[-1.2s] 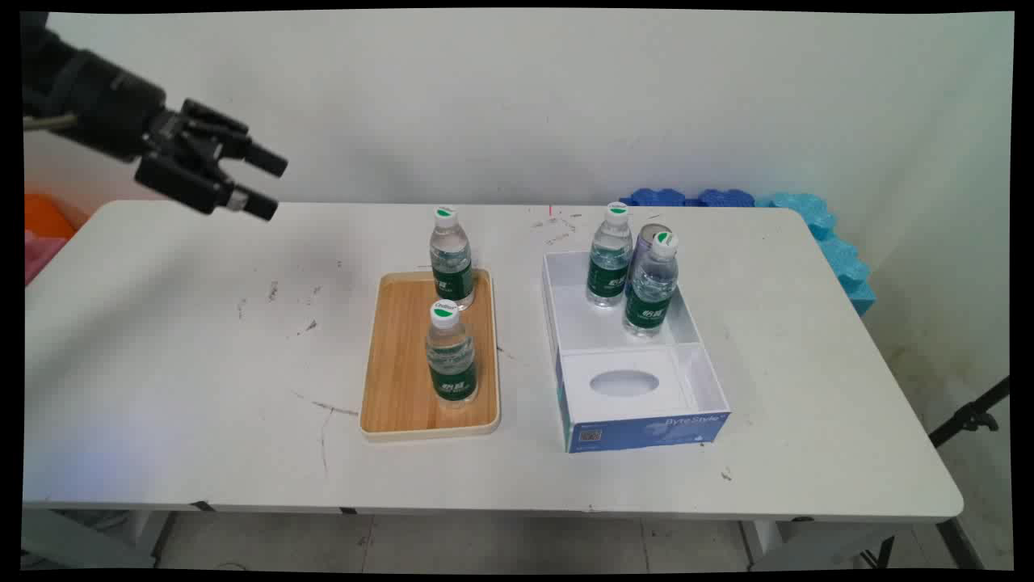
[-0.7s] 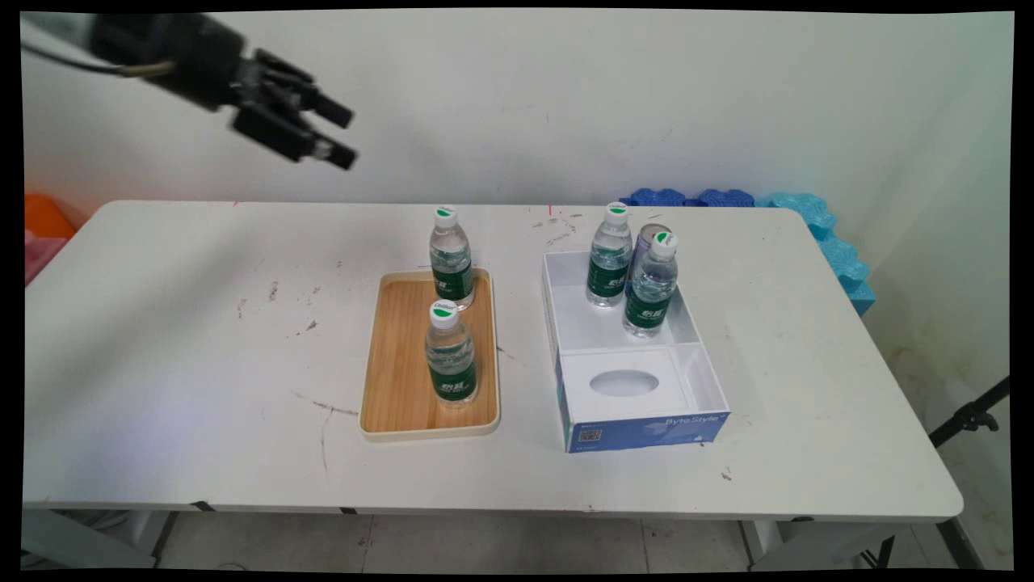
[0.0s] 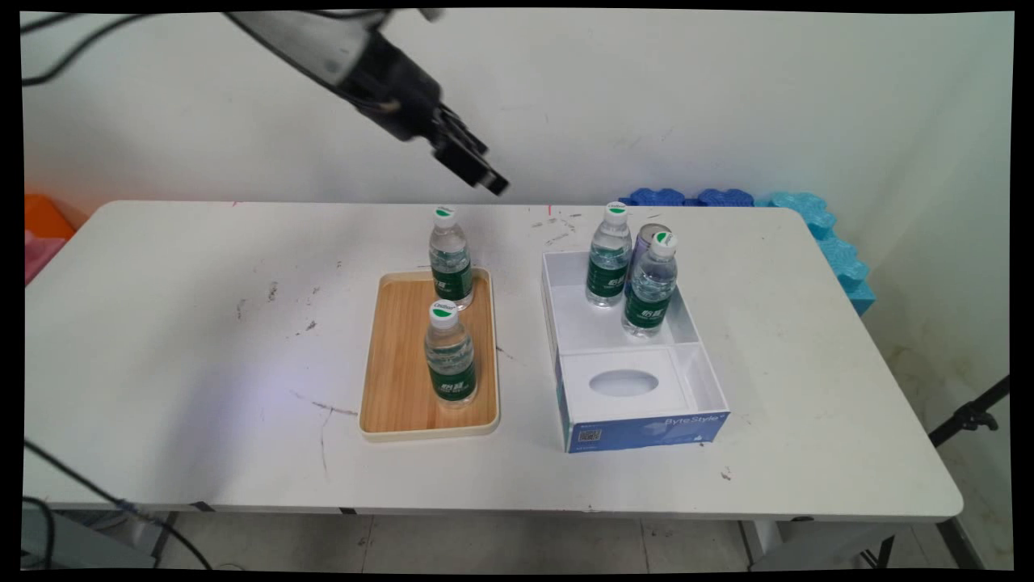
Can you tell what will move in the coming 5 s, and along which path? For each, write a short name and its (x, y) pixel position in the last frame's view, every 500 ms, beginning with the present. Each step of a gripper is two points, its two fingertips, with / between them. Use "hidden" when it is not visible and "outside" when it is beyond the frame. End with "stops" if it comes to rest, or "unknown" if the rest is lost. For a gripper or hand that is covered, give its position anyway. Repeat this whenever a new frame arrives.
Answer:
water bottle with green label: (609, 257) (609, 257) (609, 257) (609, 257) (610, 253) (605, 239) (569, 200) (528, 201) (485, 228) (441, 255) (434, 276)
black robot gripper: (502, 188)/(485, 150) (563, 233)/(545, 195) (596, 254)/(576, 217) (614, 265)/(596, 231) (621, 265)/(608, 239) (615, 248)/(602, 224) (578, 209)/(568, 181) (536, 211)/(529, 180) (491, 240)/(487, 208) (445, 269)/(445, 236) (436, 289)/(438, 258)

